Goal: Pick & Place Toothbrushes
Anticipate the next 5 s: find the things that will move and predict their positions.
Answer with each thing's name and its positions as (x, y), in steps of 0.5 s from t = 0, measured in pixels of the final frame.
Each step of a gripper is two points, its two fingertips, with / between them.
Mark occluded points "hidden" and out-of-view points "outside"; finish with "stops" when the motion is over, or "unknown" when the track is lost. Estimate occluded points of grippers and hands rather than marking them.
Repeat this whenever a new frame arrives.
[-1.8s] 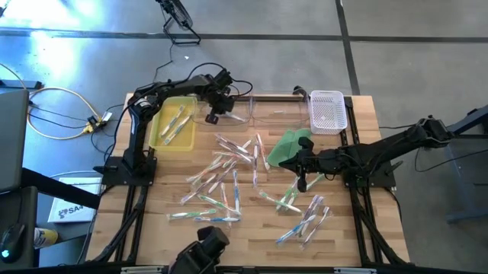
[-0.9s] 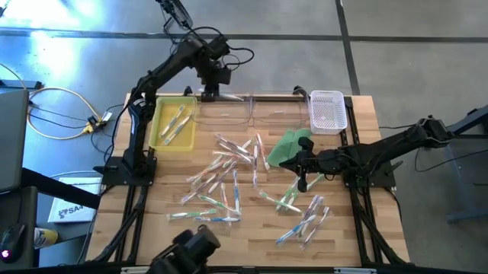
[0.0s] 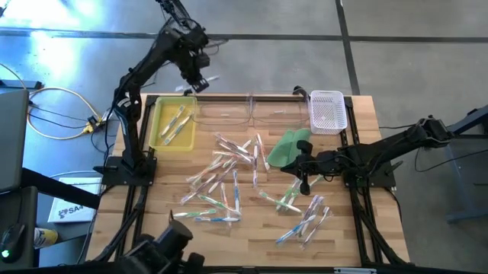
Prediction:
wrapped gray toothbrush: (197, 83) (207, 103) (204, 102) (189, 104) (174, 109) (171, 115) (172, 123) (174, 124) stops
robot's left gripper: (196, 85)/(196, 85) (205, 104)/(205, 104) (205, 102)/(205, 102) (184, 104)/(184, 104) (171, 113)/(171, 113) (169, 116)/(169, 116) (168, 115)/(171, 116) (173, 111)/(176, 114) (188, 120)/(190, 125) (198, 144)/(197, 149) (200, 159)/(198, 165)

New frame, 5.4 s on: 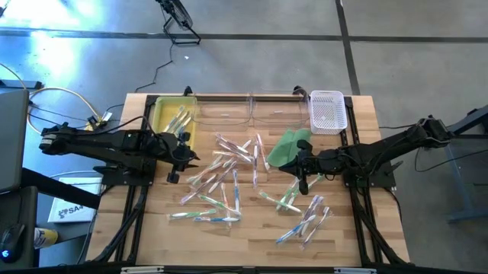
robot's left gripper: (200, 160)/(198, 166) (202, 163)/(200, 168) (201, 168)/(199, 173) (201, 169)/(200, 174) (205, 165)/(205, 170) (206, 165)/(206, 170) (208, 165)/(208, 175) (200, 168)/(201, 177) (199, 170)/(200, 178) (199, 172)/(199, 175) (199, 170)/(199, 170)

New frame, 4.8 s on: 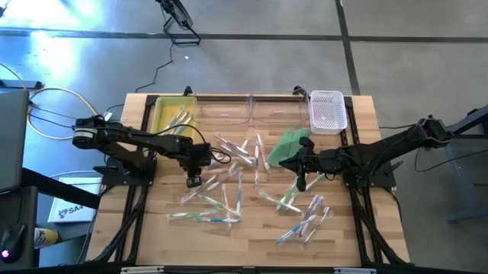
wrapped pink toothbrush: (204, 170) (206, 157) (211, 134) (218, 110) (225, 103) (226, 109) (225, 112) (225, 115) stops
robot's left gripper: (199, 173)/(199, 174) (203, 161)/(203, 161) (213, 134)/(213, 134) (209, 108)/(209, 108) (216, 103)/(216, 103) (220, 110)/(220, 110) (219, 113)/(219, 113) (219, 111)/(219, 113) (223, 106)/(224, 109) (225, 106)/(226, 108) (234, 104)/(234, 108)

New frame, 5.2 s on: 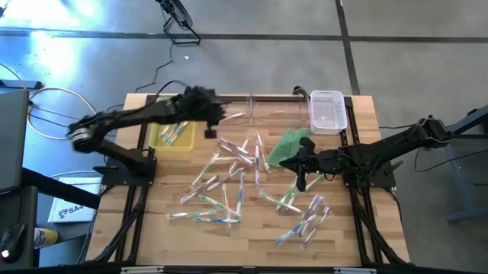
robot's left gripper: (225, 113)/(225, 116) (201, 130)/(202, 134) (188, 137)/(189, 142) (188, 138)/(189, 142) (188, 138)/(189, 142) (188, 138)/(189, 142) (188, 140)/(189, 144) (188, 141)/(188, 145) (189, 143)/(189, 147) stops

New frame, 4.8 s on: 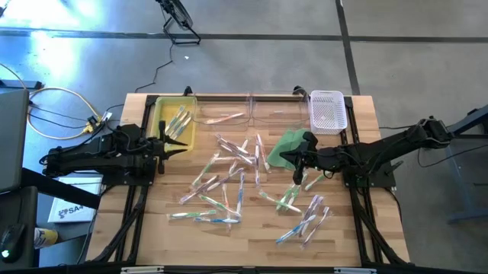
robot's left gripper: (188, 145)/(188, 149) (188, 146)/(188, 150) (188, 147)/(188, 150) (192, 146)/(192, 148) (193, 157)/(193, 157) (196, 169)/(196, 169) (195, 173)/(195, 173) (193, 174)/(193, 174) (194, 171)/(194, 172) (197, 166)/(200, 173) (199, 168)/(202, 175)

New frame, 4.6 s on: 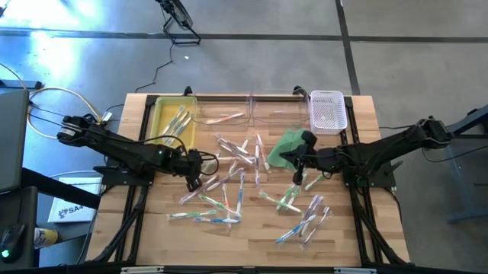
wrapped green toothbrush: (204, 170) (204, 170) (205, 171) (205, 171) (206, 172) (212, 167) (222, 161) (231, 147) (243, 144) (254, 144) (259, 146)
robot's left gripper: (197, 166)/(200, 173) (198, 170)/(201, 177) (198, 173)/(202, 180) (198, 175)/(201, 180) (198, 173)/(198, 173) (198, 170)/(198, 170) (211, 163)/(211, 163) (225, 148)/(225, 148) (237, 144)/(237, 144) (246, 144)/(246, 144) (251, 146)/(251, 146)
robot's right gripper: (280, 154)/(280, 154) (278, 156)/(278, 156) (278, 156)/(278, 156) (278, 156)/(278, 156) (278, 156)/(278, 156) (278, 156)/(278, 156) (277, 155)/(277, 155) (274, 148)/(275, 147) (267, 150)/(270, 139) (264, 151)/(266, 139) (264, 154)/(265, 142)

